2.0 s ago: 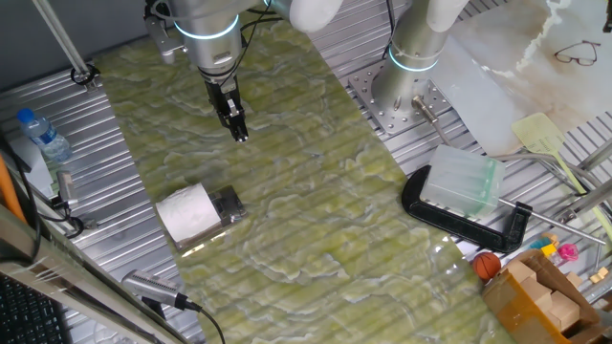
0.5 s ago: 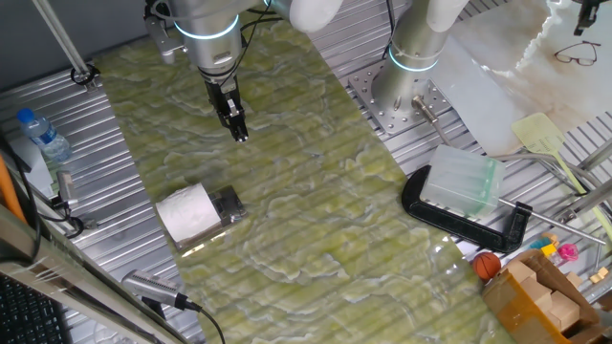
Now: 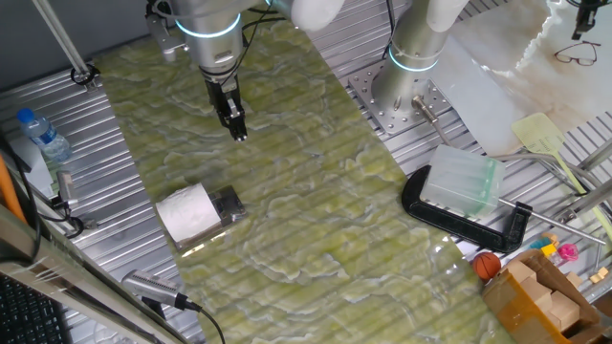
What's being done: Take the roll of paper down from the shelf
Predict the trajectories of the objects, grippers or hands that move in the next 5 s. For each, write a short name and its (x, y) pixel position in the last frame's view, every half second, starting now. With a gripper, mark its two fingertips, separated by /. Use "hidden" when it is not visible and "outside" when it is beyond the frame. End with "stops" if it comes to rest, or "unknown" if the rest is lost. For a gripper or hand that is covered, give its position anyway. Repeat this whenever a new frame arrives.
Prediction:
gripper: (240, 141)/(222, 110) (238, 137)/(227, 116) (232, 132)/(230, 127) (231, 129)/(231, 129) (228, 130)/(228, 130) (224, 132)/(224, 132) (224, 132)/(224, 132) (225, 132)/(225, 132) (225, 134)/(225, 134) stops

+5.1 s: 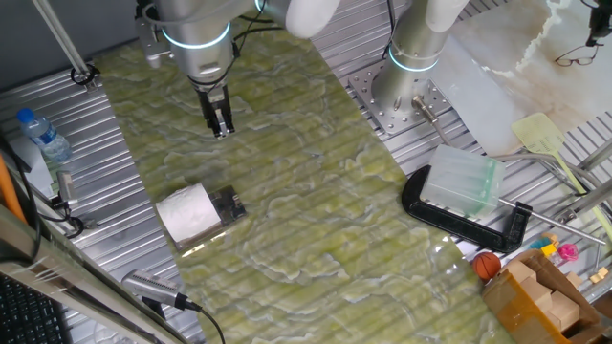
gripper: (223, 136)/(223, 136) (221, 137)/(221, 137) (215, 141)/(215, 141) (207, 150)/(207, 150) (199, 167)/(199, 167) (191, 180)/(191, 180) (189, 188)/(186, 181) (188, 194)/(180, 178) (194, 202)/(176, 168) (195, 205)/(176, 169) (193, 203)/(179, 174)

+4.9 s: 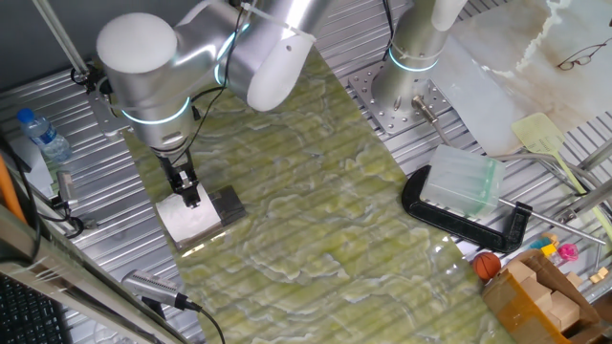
gripper: (193, 204)/(178, 172) (193, 203)/(177, 175) (194, 202)/(178, 175) (193, 214)/(173, 179) (189, 220)/(168, 186) (189, 223)/(168, 190) (188, 229)/(167, 195) (191, 228)/(170, 195) (196, 225)/(175, 193) stops

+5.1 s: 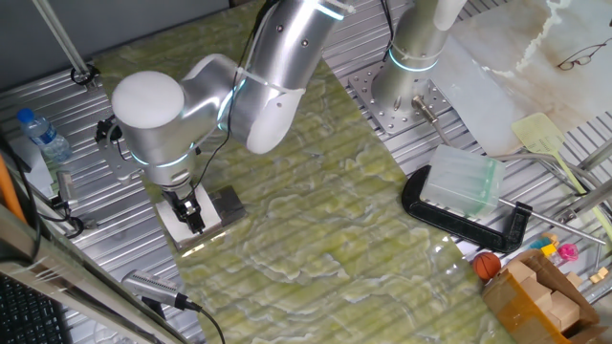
white toilet paper roll: (187, 213) (187, 214) (187, 215) (191, 212) (195, 209) (198, 207) (202, 205) (206, 203) (211, 200) (216, 197) (220, 195)
gripper: (198, 229)/(176, 197) (195, 228)/(179, 200) (194, 225)/(181, 202) (196, 224)/(183, 201) (201, 221)/(188, 197) (205, 220)/(192, 197) (208, 216)/(195, 193) (212, 213)/(198, 190) (215, 210)/(202, 188) (223, 207)/(208, 185) (230, 205)/(215, 183)

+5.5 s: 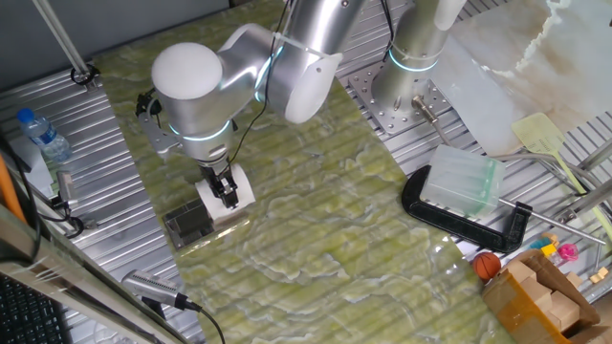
white toilet paper roll: (225, 193) (225, 193) (224, 195) (225, 193) (231, 188) (237, 187) (242, 182) (242, 181) (244, 178) stops
gripper: (230, 204)/(216, 182) (230, 204)/(216, 181) (229, 205)/(216, 182) (231, 204)/(217, 181) (237, 199)/(223, 177) (242, 199)/(228, 176) (247, 193)/(233, 171) (248, 192)/(234, 170) (249, 189)/(235, 167) stops

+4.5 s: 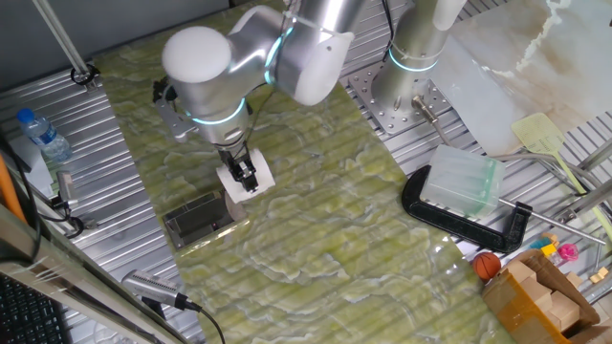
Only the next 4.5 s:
white toilet paper roll: (246, 176) (246, 175) (246, 178) (245, 190) stops
gripper: (251, 187)/(237, 166) (251, 187)/(236, 167) (253, 188)/(235, 163) (254, 189)/(232, 159) (254, 188)/(231, 157) (251, 176)/(230, 148) (234, 162)/(218, 139) (218, 156)/(213, 149) (214, 153)/(214, 153) (214, 153)/(214, 153)

